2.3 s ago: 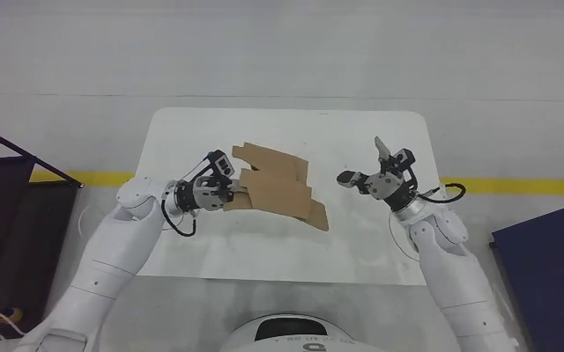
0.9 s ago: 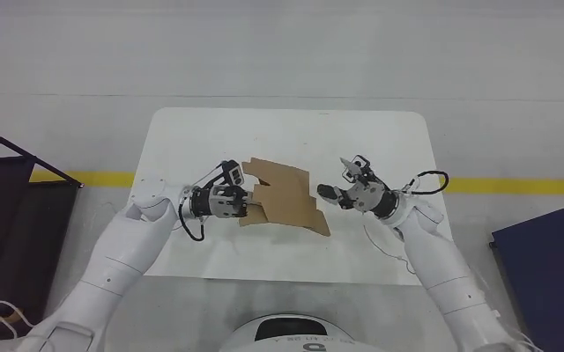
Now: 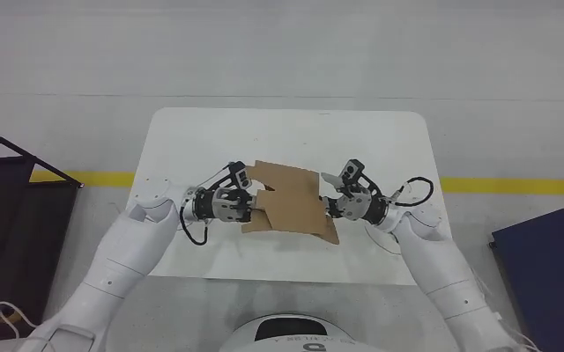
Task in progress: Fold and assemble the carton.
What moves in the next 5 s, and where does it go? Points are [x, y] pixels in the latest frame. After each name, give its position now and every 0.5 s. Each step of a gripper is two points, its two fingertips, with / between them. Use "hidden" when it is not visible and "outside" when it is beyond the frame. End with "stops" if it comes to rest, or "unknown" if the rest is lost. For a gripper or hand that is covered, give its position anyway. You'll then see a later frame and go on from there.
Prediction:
brown cardboard carton: [290, 202] [289, 204] [291, 213] [293, 221] [292, 222] [292, 222] [291, 220] [283, 210] [277, 200] [275, 192] [273, 187]
robot's left gripper: [276, 206]/[276, 206] [278, 212]/[278, 211] [280, 215]/[280, 215] [278, 234]/[278, 233] [277, 236]/[277, 236] [278, 234]/[278, 234] [279, 231]/[279, 230] [267, 213]/[267, 212] [263, 199]/[263, 198] [266, 195]/[266, 194] [268, 194]/[268, 193]
robot's right gripper: [325, 171]/[306, 203] [330, 179]/[313, 201] [320, 197]/[309, 214] [329, 193]/[312, 225] [320, 207]/[309, 235] [315, 212]/[310, 224] [322, 195]/[311, 226] [336, 186]/[320, 217] [340, 178]/[320, 211] [316, 189]/[307, 222] [310, 172]/[299, 216]

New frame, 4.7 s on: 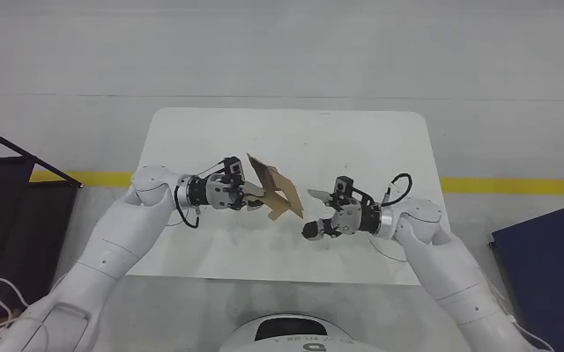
brown cardboard carton: [274, 187] [272, 187] [272, 185] [272, 185] [273, 183] [274, 181] [276, 179] [278, 176] [281, 173] stops
robot's left gripper: [267, 192]/[267, 191] [268, 194]/[268, 193] [269, 196]/[269, 196] [270, 198]/[270, 198] [271, 196]/[271, 195] [270, 198]/[268, 189] [264, 207]/[263, 171] [269, 201]/[269, 184] [264, 198]/[265, 190] [264, 199]/[264, 198] [259, 188]/[258, 184]
robot's right gripper: [311, 187]/[303, 232] [308, 169]/[297, 212] [299, 179]/[294, 198] [299, 184]/[299, 185] [302, 182]/[301, 183] [302, 182]/[302, 183] [303, 181]/[303, 181] [307, 177]/[306, 177] [309, 174]/[309, 174] [313, 169]/[313, 170] [312, 170]/[312, 171]

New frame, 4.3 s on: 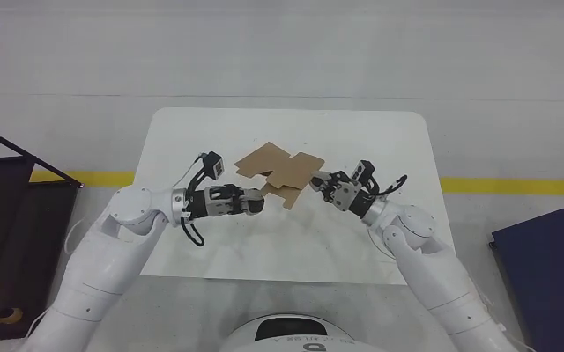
brown cardboard carton: [281, 172] [281, 171] [282, 171] [282, 171] [282, 171] [281, 170] [278, 167] [263, 156] [248, 141] [250, 126] [302, 154]
robot's left gripper: [265, 197]/[265, 191] [256, 188]/[254, 184] [262, 182]/[261, 178] [265, 180]/[264, 174] [273, 174]/[274, 169] [279, 174]/[281, 169] [286, 171]/[287, 167] [283, 166]/[283, 166] [235, 143]/[235, 143] [246, 137]/[246, 137] [286, 157]/[286, 157]
robot's right gripper: [311, 171]/[311, 171] [313, 170]/[313, 170] [312, 170]/[312, 171] [312, 170]/[312, 171] [312, 170]/[312, 171] [312, 170]/[312, 171] [312, 170]/[312, 171] [312, 170]/[312, 171] [328, 152]/[308, 192] [331, 144]/[311, 181] [315, 148]/[305, 179]

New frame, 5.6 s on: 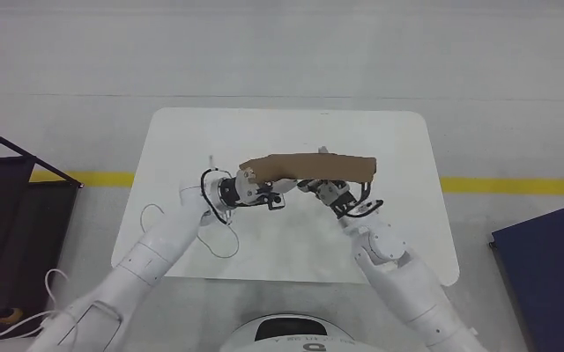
brown cardboard carton: [309, 168] [307, 180] [286, 164] [258, 178] [258, 204] [261, 205] [267, 208] [275, 214] [283, 220] [277, 217] [271, 219]
robot's left gripper: [294, 171]/[294, 170] [297, 181]/[296, 180] [278, 166]/[278, 166] [253, 180]/[252, 179] [260, 205]/[260, 205] [263, 200]/[264, 200] [273, 205]/[273, 205] [283, 217]/[283, 217] [286, 222]/[286, 222] [279, 214]/[279, 214] [278, 217]/[278, 217]
robot's right gripper: [324, 147]/[303, 176] [336, 140]/[305, 172] [351, 135]/[314, 168] [411, 130]/[358, 162] [408, 130]/[356, 157] [407, 131]/[355, 158] [377, 151]/[331, 178] [359, 166]/[315, 193] [345, 176]/[310, 203] [349, 178]/[314, 207] [336, 191]/[309, 216]

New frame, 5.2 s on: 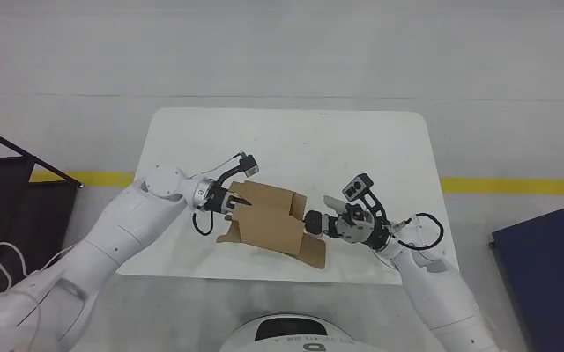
brown cardboard carton: [269, 222] [268, 219] [267, 219] [267, 221] [268, 224] [272, 223] [275, 221] [278, 220] [281, 216] [284, 212] [281, 207]
robot's left gripper: [279, 218]/[279, 218] [278, 213]/[278, 213] [275, 210]/[275, 210] [271, 209]/[271, 209] [276, 219]/[276, 219] [276, 224]/[276, 224] [276, 221]/[276, 221] [276, 228]/[276, 228] [273, 228]/[273, 228] [257, 218]/[261, 216] [237, 212]/[242, 201]
robot's right gripper: [329, 195]/[304, 221] [320, 196]/[299, 222] [319, 201]/[297, 221] [301, 212]/[289, 223] [299, 207]/[289, 216] [301, 201]/[292, 208] [301, 195]/[286, 220] [298, 190]/[288, 206] [292, 201]/[290, 203] [298, 193]/[297, 193] [295, 193]/[295, 194]

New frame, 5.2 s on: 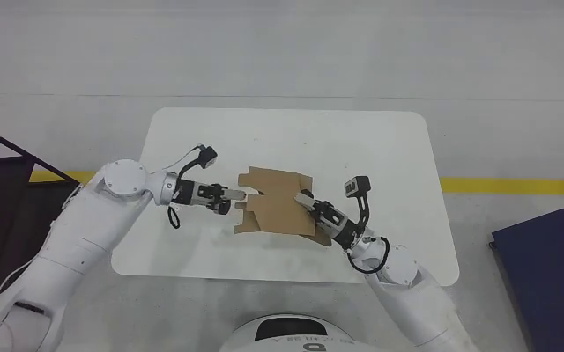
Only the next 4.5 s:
brown cardboard carton: [279, 205] [279, 198] [280, 198] [279, 199] [276, 201] [275, 200] [275, 200] [273, 202] [272, 208] [278, 217]
robot's left gripper: [232, 205]/[244, 195] [220, 216]/[217, 208] [235, 217]/[236, 209] [246, 214]/[245, 207] [251, 212]/[251, 206] [258, 214]/[257, 209] [268, 210]/[265, 206] [269, 209]/[268, 207] [264, 211]/[264, 211] [269, 222]/[269, 222]

